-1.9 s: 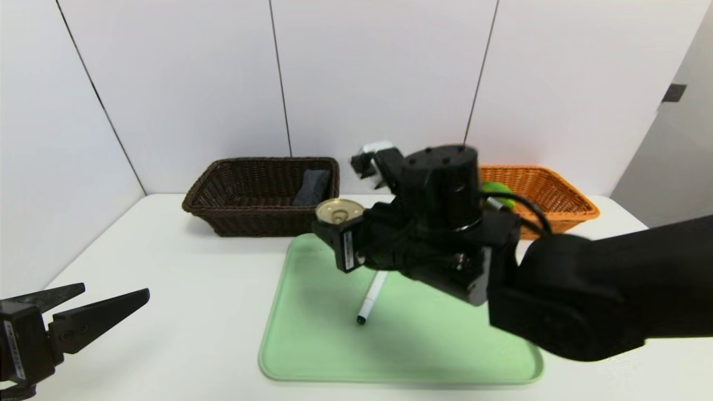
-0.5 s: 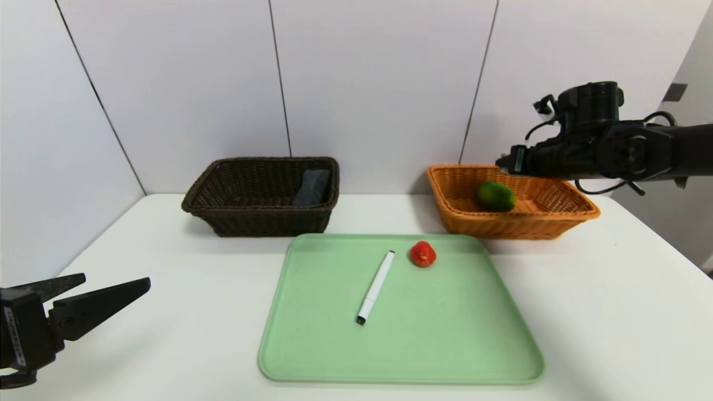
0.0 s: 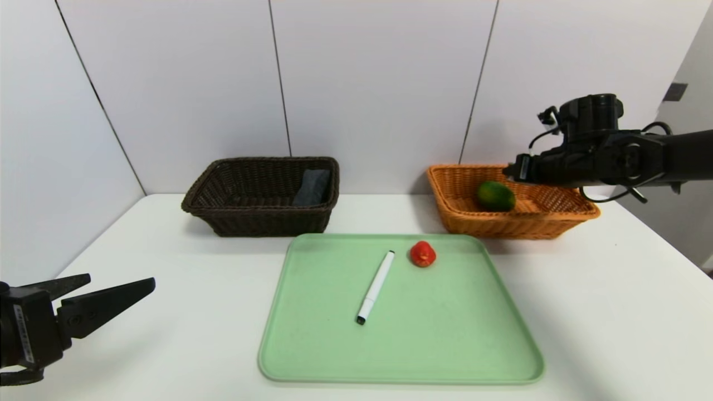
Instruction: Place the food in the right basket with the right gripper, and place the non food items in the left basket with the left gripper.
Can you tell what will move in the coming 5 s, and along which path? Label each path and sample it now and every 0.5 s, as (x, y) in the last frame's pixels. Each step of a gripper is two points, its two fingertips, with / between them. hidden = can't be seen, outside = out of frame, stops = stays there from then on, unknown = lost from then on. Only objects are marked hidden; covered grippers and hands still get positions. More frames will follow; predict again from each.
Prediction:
small tin can: (515, 172) (517, 173) (528, 203) stops
robot's left gripper: (89, 277)/(150, 278) (91, 277)/(153, 277) (93, 277)/(155, 278) (91, 247)/(151, 244) (153, 186)/(211, 182) (283, 178)/(342, 184) (350, 239)/(408, 262) (356, 263)/(403, 295) (359, 265)/(407, 293) (357, 269)/(405, 295) (368, 276)/(395, 290)
robot's right gripper: (515, 166)/(540, 168) (516, 166)/(540, 170) (508, 168)/(543, 173) (511, 158)/(554, 164) (533, 144)/(591, 149) (606, 189)/(681, 187) (664, 273)/outside (657, 297)/outside (666, 316)/outside (671, 317)/outside (677, 318)/outside

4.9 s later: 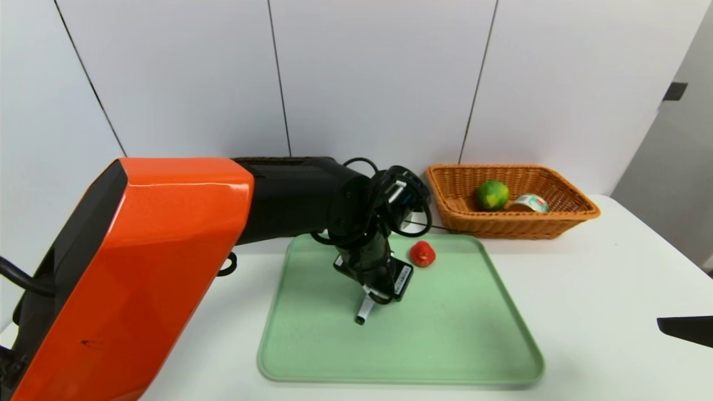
white marker pen: (375, 287) (377, 287) (375, 274) (358, 218) (278, 138) (254, 162) (252, 179) (251, 189) (246, 200) (255, 204) (257, 205)
robot's left gripper: (364, 274)/(398, 292) (379, 283)/(383, 286) (378, 278)/(382, 280) (368, 221)/(373, 222) (283, 129)/(288, 126) (250, 156)/(253, 153) (251, 180)/(254, 177) (250, 188)/(253, 185) (247, 193)/(258, 183) (240, 192)/(264, 170) (248, 120)/(289, 97)
robot's right gripper: (674, 317)/outside (680, 319)/outside (685, 320)/outside (677, 301)/outside (654, 277)/outside (649, 280)/outside (646, 292)/outside (644, 298)/outside (642, 303)/(712, 294) stops

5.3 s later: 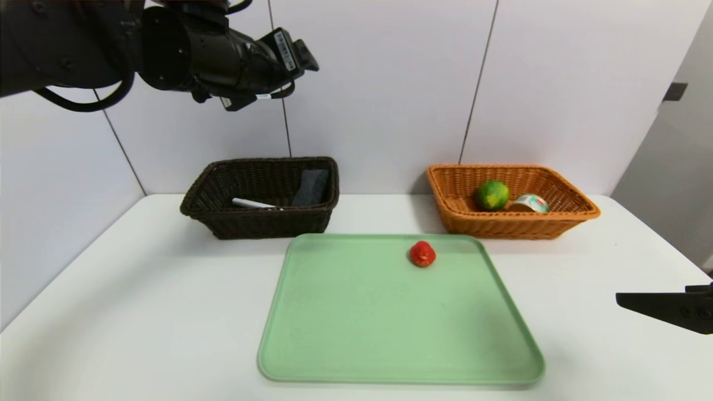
robot's left gripper: (266, 90)/(318, 63) (318, 132)/(387, 118) (367, 203)/(434, 205) (389, 235)/(450, 249) (393, 245)/(448, 267) (402, 244)/(455, 264) (404, 244)/(455, 263) (405, 244)/(454, 262) (405, 247)/(447, 263) (415, 249)/(435, 256) (418, 239)/(436, 245)
robot's right gripper: (629, 290)/(699, 282) (620, 277)/(688, 271) (613, 262)/(681, 259) (608, 257)/(675, 255) (609, 259)/(676, 257) (612, 263)/(679, 260) (611, 264)/(678, 261) (610, 267)/(676, 263) (609, 269)/(675, 265) (609, 275)/(675, 269) (614, 276)/(680, 269)

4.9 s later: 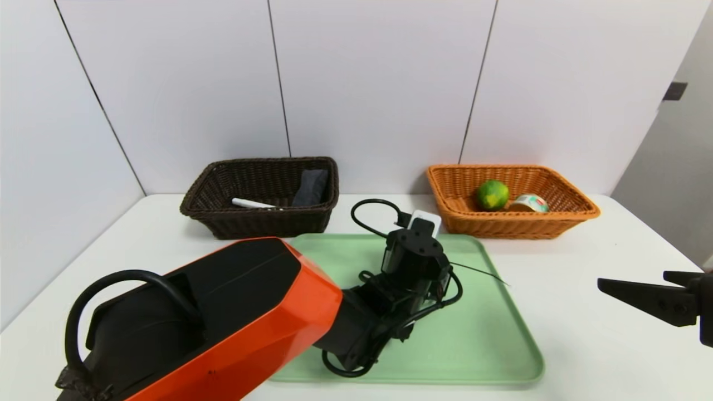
red toy duck: hidden (405, 180) hidden hidden hidden (257, 196) (261, 196) (266, 195) stops
robot's left gripper: (417, 244)/(435, 250) (414, 209)/(435, 214) (287, 137)/(307, 136) (231, 156)/(247, 154) (240, 174)/(254, 173) (240, 186)/(259, 184) (229, 170)/(262, 166) (162, 98)/(217, 96) outside/(23, 126) outside outside
robot's right gripper: (612, 277)/(679, 269) (615, 275)/(682, 268) (609, 271)/(677, 266) (599, 260)/(666, 257) (595, 260)/(662, 257) (596, 258)/(663, 255) (597, 256)/(664, 253) (626, 266)/(696, 254) (684, 258)/outside outside outside

